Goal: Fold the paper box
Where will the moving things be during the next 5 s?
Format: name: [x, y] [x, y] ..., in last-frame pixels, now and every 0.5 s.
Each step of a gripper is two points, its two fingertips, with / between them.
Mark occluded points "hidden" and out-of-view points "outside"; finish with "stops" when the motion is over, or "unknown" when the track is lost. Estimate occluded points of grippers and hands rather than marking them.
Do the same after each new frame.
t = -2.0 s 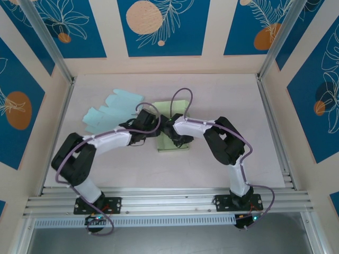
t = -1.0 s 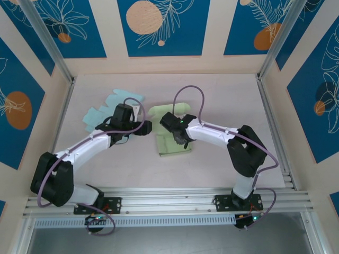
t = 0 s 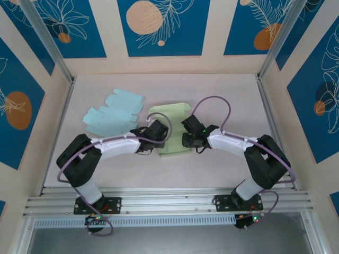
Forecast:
green paper box: [172, 129] [171, 130] [169, 130] [165, 130] [161, 129] [158, 130] [157, 134] [157, 136] [157, 136] [158, 134] [158, 130]
robot's left gripper: [153, 139]/[161, 140] [155, 140]/[158, 141] [153, 139]/[154, 139] [148, 138]/[149, 139] [144, 139]/[145, 139] [139, 140]/[144, 141] [133, 138]/[145, 141] [124, 130]/[138, 131] [125, 129]/[140, 133] [130, 131]/[141, 135] [136, 129]/[142, 132]
robot's right gripper: [186, 141]/[192, 141] [184, 141]/[189, 141] [182, 141]/[187, 141] [179, 140]/[183, 140] [176, 139]/[180, 140] [173, 140]/[177, 140] [170, 143]/[177, 142] [170, 139]/[183, 137] [173, 139]/[185, 137] [174, 149]/[182, 147] [177, 145]/[178, 145]

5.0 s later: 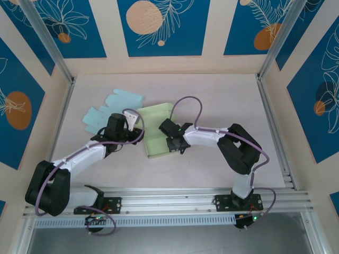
green paper box: [158, 130] [158, 126] [156, 126] [155, 127] [155, 127] [155, 127] [155, 127] [156, 126] [160, 124] [163, 123] [163, 123]
robot's left gripper: [136, 129]/[142, 132] [139, 128]/[144, 130] [137, 124]/[144, 126] [134, 125]/[143, 128] [120, 111]/[133, 117] [126, 119]/[136, 123] [132, 119]/[137, 121] [135, 117]/[137, 117] [142, 113]/[142, 113] [149, 111]/[149, 111] [149, 116]/[149, 116]
robot's right gripper: [177, 145]/[178, 145] [176, 141]/[177, 140] [173, 143]/[181, 140] [167, 140]/[177, 137] [170, 116]/[181, 114] [170, 116]/[178, 114] [167, 114]/[173, 113] [168, 114]/[171, 114] [173, 112]/[174, 111] [178, 111]/[180, 110] [177, 117]/[178, 117]

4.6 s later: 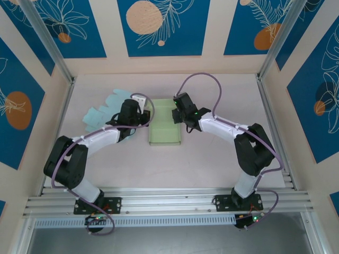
green paper box: [164, 122] [163, 124] [163, 125] [162, 126] [163, 125] [163, 124] [162, 126] [160, 132] [161, 134] stops
robot's left gripper: [149, 113]/[149, 113] [149, 117]/[149, 117] [148, 120]/[148, 120] [149, 116]/[149, 116] [150, 113]/[150, 113] [149, 116]/[149, 116] [149, 121]/[149, 121] [142, 127]/[155, 128] [127, 125]/[143, 127] [118, 98]/[139, 107] [129, 115]/[143, 123]
robot's right gripper: [178, 112]/[179, 112] [177, 119]/[178, 119] [175, 121]/[177, 121] [176, 117]/[178, 116] [177, 112]/[179, 112] [175, 113]/[177, 113] [176, 123]/[178, 122] [176, 128]/[178, 128] [176, 130]/[178, 130] [174, 130]/[183, 129] [175, 124]/[188, 121]

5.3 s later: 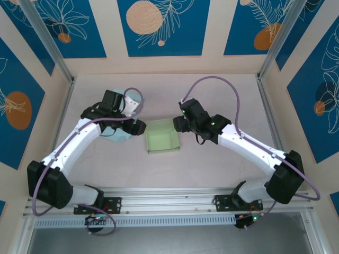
green paper box: [162, 135] [162, 135] [162, 131] [163, 128] [160, 125] [160, 125] [161, 124] [162, 122] [158, 120] stops
robot's left gripper: [131, 121]/[144, 128] [138, 128]/[146, 131] [142, 127]/[147, 129] [143, 127]/[144, 127] [143, 125]/[143, 125] [142, 125]/[143, 125] [143, 125]/[143, 125] [143, 125]/[144, 125] [142, 124]/[142, 124] stops
robot's right gripper: [177, 121]/[189, 117] [178, 137]/[190, 134] [176, 140]/[186, 139] [173, 135]/[180, 135] [177, 134]/[178, 134] [174, 134]/[182, 133] [171, 128]/[180, 126] [171, 121]/[178, 119] [171, 120]/[172, 120] stops

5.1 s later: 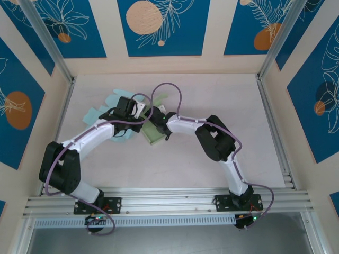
green paper box: [156, 120] [158, 121] [160, 122] [160, 121] [160, 120] [161, 120] [163, 121] [167, 122] stops
robot's left gripper: [140, 122]/[141, 122] [141, 122]/[141, 122] [141, 122]/[142, 122] [142, 120]/[142, 120] [142, 119]/[143, 119] [144, 117]/[144, 117] [145, 117]/[145, 118] [150, 115]/[151, 115] [153, 114]/[153, 115] [153, 115]/[154, 116] [145, 111]/[151, 115]
robot's right gripper: [171, 123]/[172, 122] [174, 125]/[175, 125] [174, 127]/[179, 124] [172, 130]/[184, 124] [168, 127]/[184, 120] [180, 109]/[194, 104] [174, 107]/[187, 101] [179, 114]/[191, 110] [180, 114]/[188, 112] [182, 111]/[184, 110] [182, 111]/[183, 111]

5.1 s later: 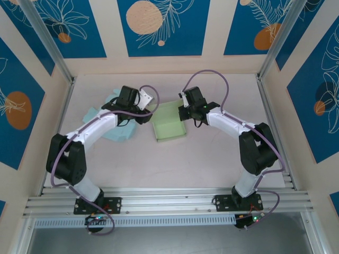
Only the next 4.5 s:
green paper box: [168, 121] [167, 120] [166, 120] [164, 120] [164, 121] [165, 118] [164, 119] [163, 120] [161, 124] [160, 125]
robot's left gripper: [144, 111]/[150, 115] [144, 115]/[148, 117] [149, 114]/[149, 114] [151, 115]/[151, 115] [151, 116]/[151, 116] [152, 114]/[152, 114] [152, 115]/[152, 115] [151, 119]/[151, 119] [143, 126]/[154, 129] [131, 121]/[146, 123]
robot's right gripper: [182, 111]/[183, 111] [182, 111]/[182, 111] [180, 112]/[181, 112] [180, 114]/[180, 113] [179, 114]/[179, 114] [177, 109]/[177, 109] [177, 111]/[177, 111] [177, 116]/[177, 116] [175, 118]/[175, 118] [175, 118]/[175, 118]

